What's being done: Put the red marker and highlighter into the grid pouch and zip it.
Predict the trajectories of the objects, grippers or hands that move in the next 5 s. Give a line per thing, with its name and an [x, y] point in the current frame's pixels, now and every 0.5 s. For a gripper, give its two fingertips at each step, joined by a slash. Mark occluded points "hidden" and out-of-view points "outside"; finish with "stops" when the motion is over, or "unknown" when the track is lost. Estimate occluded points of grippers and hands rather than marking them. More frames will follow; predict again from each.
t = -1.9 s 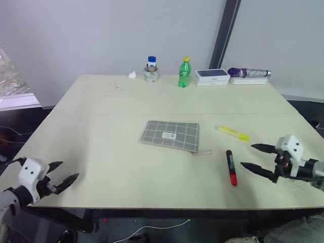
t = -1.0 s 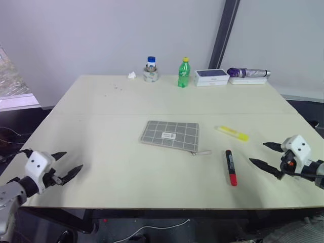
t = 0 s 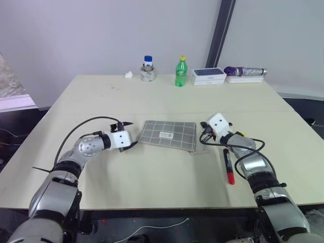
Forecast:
gray grid zipper pouch: [169, 135] [169, 135] [169, 135] [169, 134] [163, 135] [160, 135] [160, 136] [165, 135] [167, 136] [165, 135] [165, 133]
left gripper: [134, 123]/[138, 141] [141, 123]/[142, 143] [146, 135]/[146, 142] [147, 138]/[146, 141] [142, 145]/[143, 148] [141, 148]/[142, 150] [141, 147]/[142, 149] [147, 149]/[148, 151] [149, 148]/[150, 150] [147, 145]/[148, 147] [146, 142]/[147, 144]
right gripper: [201, 122]/[200, 124] [195, 125]/[194, 127] [193, 127]/[191, 129] [192, 124]/[191, 126] [194, 134]/[186, 146] [193, 141]/[182, 153] [185, 147]/[181, 151] [157, 152]/[156, 154] [151, 152]/[148, 163] [189, 140]/[177, 152] [227, 128]/[213, 134]

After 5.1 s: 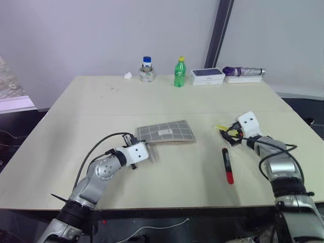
gray grid zipper pouch: [166, 133] [165, 133] [167, 134] [170, 134] [171, 135] [172, 135] [175, 136] [176, 139] [175, 142] stops
yellow highlighter: [229, 132] [227, 131] [214, 136] [186, 147] [180, 153] [184, 152] [181, 147] [176, 146] [176, 147] hidden hidden
left gripper: [147, 141]/[148, 143] [147, 142]/[148, 144] [148, 142]/[149, 144] [150, 140]/[151, 143] [151, 141]/[152, 143] [151, 140]/[152, 142] [156, 140]/[157, 143] [156, 142]/[156, 145] [152, 143]/[153, 146] stops
right gripper: [231, 126]/[219, 130] [230, 125]/[220, 133] [218, 130]/[210, 138] [190, 144]/[184, 151] [183, 151]/[178, 160] [187, 149]/[182, 157] [181, 142]/[176, 149] [183, 140]/[177, 151] [194, 138]/[183, 154] [234, 159]/[212, 167] [233, 169]/[213, 172]

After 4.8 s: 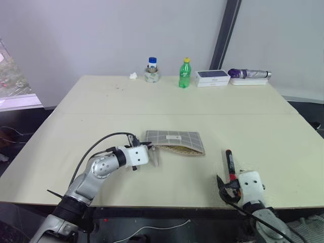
gray grid zipper pouch: [175, 142] [175, 142] [175, 142] [177, 142] [178, 142] [180, 142] [185, 145] [189, 147] [189, 148] [174, 142] [162, 140]
black marker with red cap: [230, 167] [213, 161] [198, 160] [191, 158] [182, 147] [175, 143] hidden hidden hidden hidden hidden
left gripper: [152, 142]/[152, 145] [152, 142]/[153, 145] [153, 142]/[153, 145] [154, 142]/[154, 145] [156, 142]/[157, 145] [158, 144]/[158, 147] [163, 148]/[163, 151] [167, 149]/[166, 152] [166, 147]/[166, 150] [151, 144]/[151, 148] [133, 137]/[139, 150]
right gripper: [241, 172]/[217, 175] [220, 165]/[208, 169] [204, 162]/[199, 166] [197, 158]/[194, 162] [187, 146]/[185, 150] [184, 141]/[181, 156] [181, 160]/[175, 182] [172, 163]/[165, 181] [166, 155]/[162, 164] [185, 154]/[183, 156] [205, 150]/[199, 161]

